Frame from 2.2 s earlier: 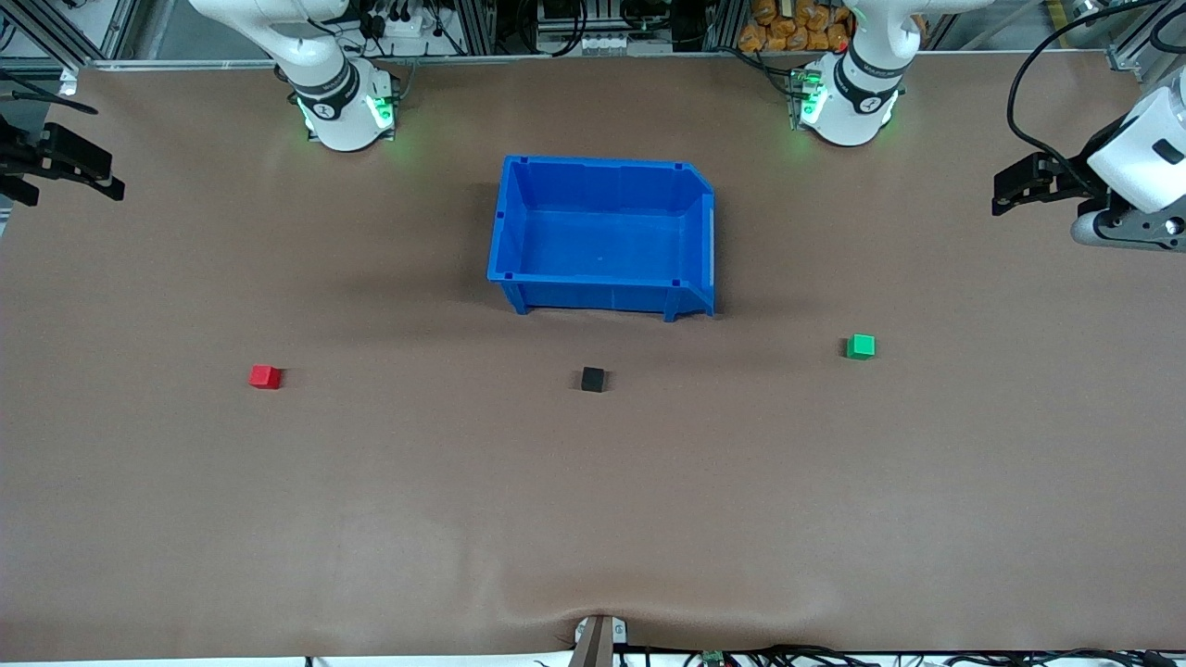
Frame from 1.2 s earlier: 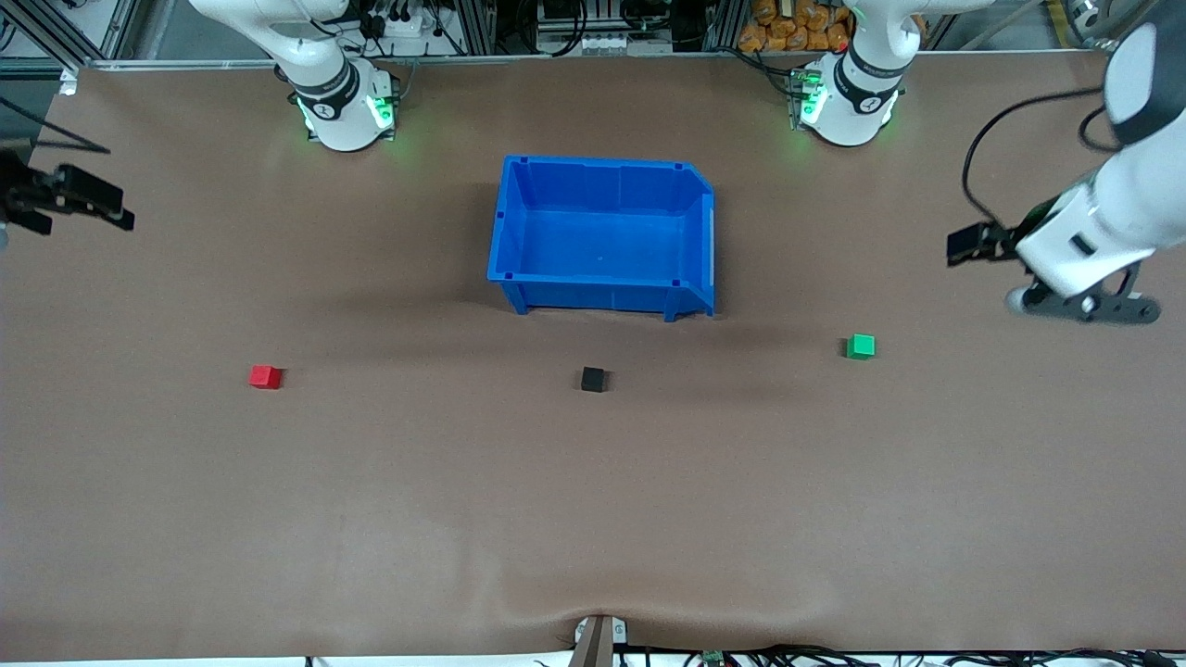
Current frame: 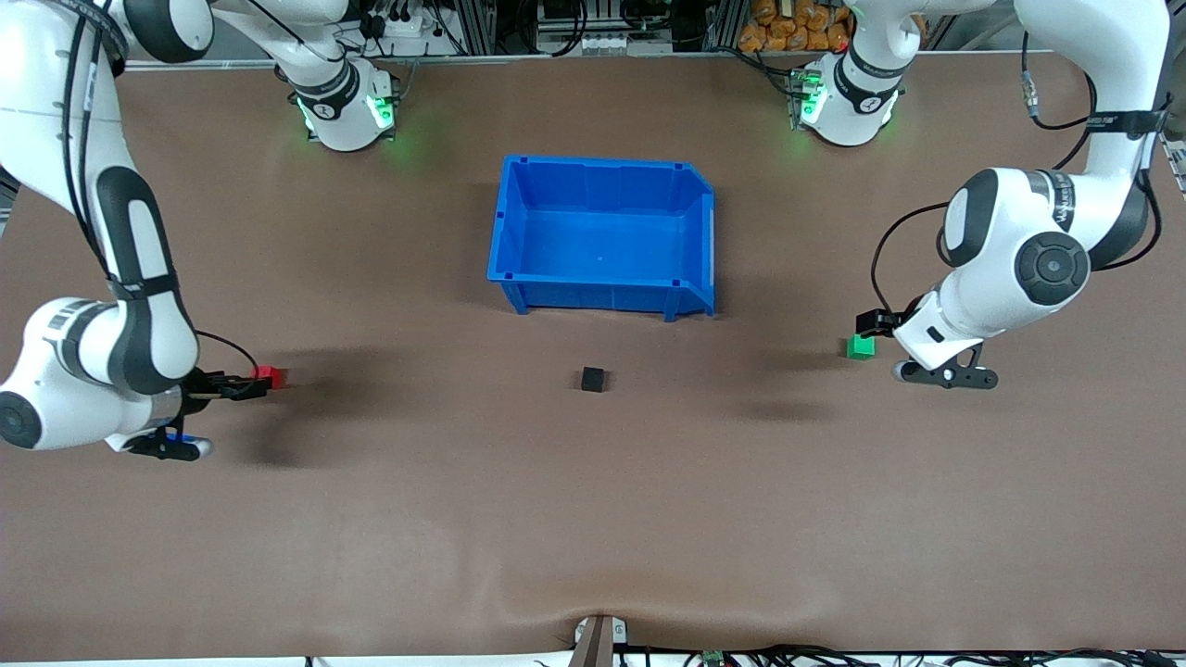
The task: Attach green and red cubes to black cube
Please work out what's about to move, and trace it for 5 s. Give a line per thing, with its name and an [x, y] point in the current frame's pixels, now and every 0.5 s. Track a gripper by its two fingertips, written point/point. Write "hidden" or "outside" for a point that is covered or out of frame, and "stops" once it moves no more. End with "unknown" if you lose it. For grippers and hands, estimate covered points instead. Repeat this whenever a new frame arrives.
red cube: [265, 376] [265, 376] [270, 378] [385, 411] [469, 414] [531, 397] [557, 388] [567, 384] stops
green cube: [860, 346] [860, 346] [860, 346] hidden hidden hidden [813, 387] [750, 394] [682, 393] [639, 385] [626, 377]
robot's left gripper: [868, 337]/[924, 342] [848, 336]/[900, 341] [840, 340]/[890, 346] [833, 349]/[881, 353] [837, 351]/[886, 357] [851, 359]/[871, 361] [838, 389]/[857, 381] [762, 416]/[771, 397] [673, 403]/[675, 383] [645, 396]/[646, 376] [629, 385]/[632, 366]
robot's right gripper: [219, 377]/[264, 382] [243, 376]/[283, 380] [263, 376]/[281, 382] [365, 397]/[374, 415] [498, 414]/[500, 436] [544, 389]/[546, 410] [557, 379]/[559, 400] [570, 374]/[571, 399] [531, 390]/[533, 439] [396, 423]/[412, 472] [209, 384]/[253, 414]

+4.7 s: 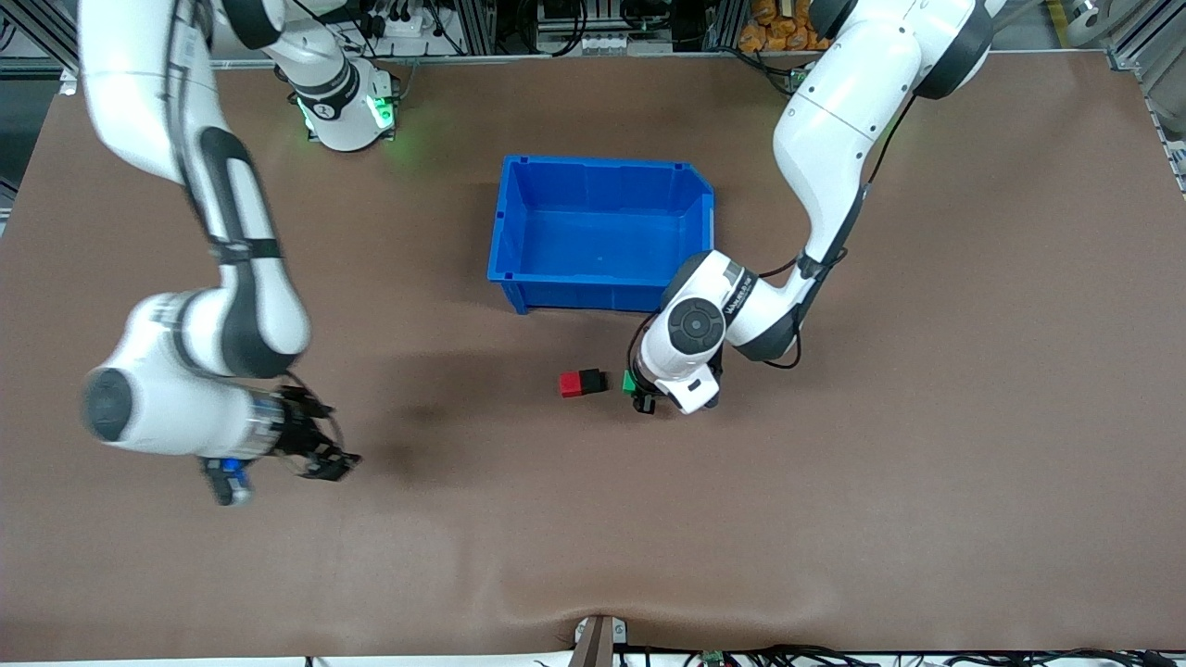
green cube: [634, 382] [621, 374] [611, 376] stops
robot's left gripper: [638, 392]/[641, 372] [627, 384]/[629, 365] [618, 386]/[620, 366] [613, 393]/[615, 364] [645, 433]/[650, 385] [747, 456]/[768, 406] [882, 413]/[930, 378] [979, 312]/[1050, 302] [972, 251]/[1050, 253] [990, 228]/[1072, 234] [989, 225]/[1070, 231]
robot's right gripper: [326, 416]/[352, 460] [144, 358]/[195, 376] [31, 217]/[111, 222] [12, 201]/[91, 208] outside/[67, 211] outside/[79, 201] stops

